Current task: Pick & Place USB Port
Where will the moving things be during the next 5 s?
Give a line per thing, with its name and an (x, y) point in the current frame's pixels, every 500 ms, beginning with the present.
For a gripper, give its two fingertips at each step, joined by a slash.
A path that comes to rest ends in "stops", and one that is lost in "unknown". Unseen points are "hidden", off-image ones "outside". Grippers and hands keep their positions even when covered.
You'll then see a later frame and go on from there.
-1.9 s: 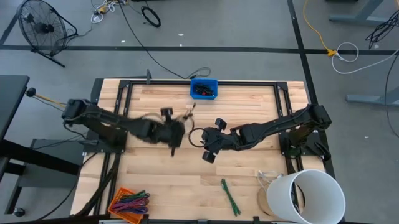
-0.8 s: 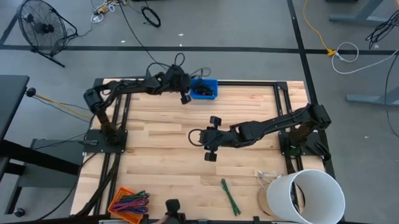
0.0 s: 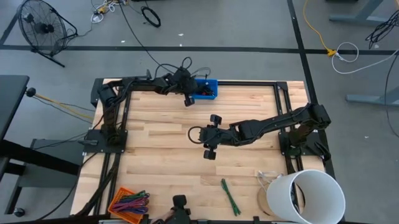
green bundled cable: (231, 197) (231, 197) (231, 197) (231, 197) (231, 197) (231, 197) (231, 198) (228, 188) (227, 165) (231, 135) (226, 130)
robot's left gripper: (196, 90)/(196, 90) (196, 89)/(197, 92) (199, 85)/(201, 89) (189, 116)/(189, 120) (188, 130)/(188, 135) (188, 132)/(188, 137) (188, 132)/(188, 137) (189, 132)/(189, 137) (192, 131)/(192, 136) (207, 135)/(206, 140) (220, 141)/(216, 146)
robot's right gripper: (199, 139)/(200, 133) (199, 139)/(200, 133) (199, 139)/(200, 133) (207, 155)/(208, 150) (222, 181)/(224, 177) (228, 195)/(231, 190) (227, 195)/(230, 191) (225, 190)/(225, 190) (222, 167)/(222, 167) (229, 132)/(229, 132) (224, 127)/(224, 127)

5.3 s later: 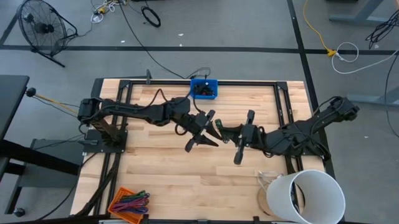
green bundled cable: (222, 131) (221, 134) (221, 136) (214, 133) (205, 138) (183, 153) (155, 174) (127, 195) (125, 199) (125, 199) (131, 199)
robot's left gripper: (221, 140)/(218, 145) (221, 138)/(218, 144) (222, 137)/(219, 143) (222, 139)/(219, 143) (219, 141)/(218, 142) (181, 163)/(180, 164) (141, 191)/(141, 191) (128, 202)/(128, 203) (124, 204)/(124, 205) stops
robot's right gripper: (220, 130)/(220, 129) (219, 133)/(220, 133) (219, 136)/(219, 136) (210, 131)/(210, 130) (212, 133)/(213, 130) (225, 139)/(226, 135) stops

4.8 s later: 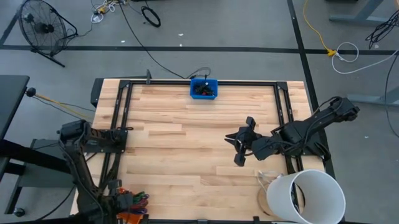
robot's left gripper: (123, 203)/(123, 204) (126, 200)/(126, 202) (129, 198)/(129, 202) (129, 198)/(129, 204) (136, 194)/(136, 200) (157, 161)/(158, 166) (166, 133)/(168, 137) (184, 135)/(184, 141) (186, 129)/(186, 133) (187, 128)/(186, 133) (171, 117)/(171, 122)
robot's right gripper: (225, 139)/(225, 136) (224, 140)/(225, 137) (223, 140)/(224, 137) (223, 140)/(224, 137) (223, 140)/(224, 137) (212, 138)/(213, 135) (212, 134)/(212, 131) (209, 130)/(209, 127) (208, 127)/(208, 125) (208, 127)/(208, 125) (228, 126)/(228, 124)

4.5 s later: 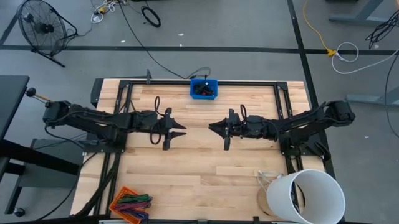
robot's left gripper: (187, 128)/(186, 133) (171, 117)/(171, 122) (150, 120)/(150, 126) (153, 125)/(153, 130) (154, 125)/(153, 130) (154, 124)/(153, 129) (154, 124)/(153, 129) (154, 120)/(154, 124) (157, 129)/(156, 134) (156, 136)/(154, 141) (155, 135)/(154, 140)
robot's right gripper: (208, 127)/(208, 125) (228, 126)/(228, 124) (240, 134)/(240, 132) (246, 127)/(246, 125) (258, 120)/(258, 118) (258, 120)/(258, 118) (251, 126)/(251, 124) stops

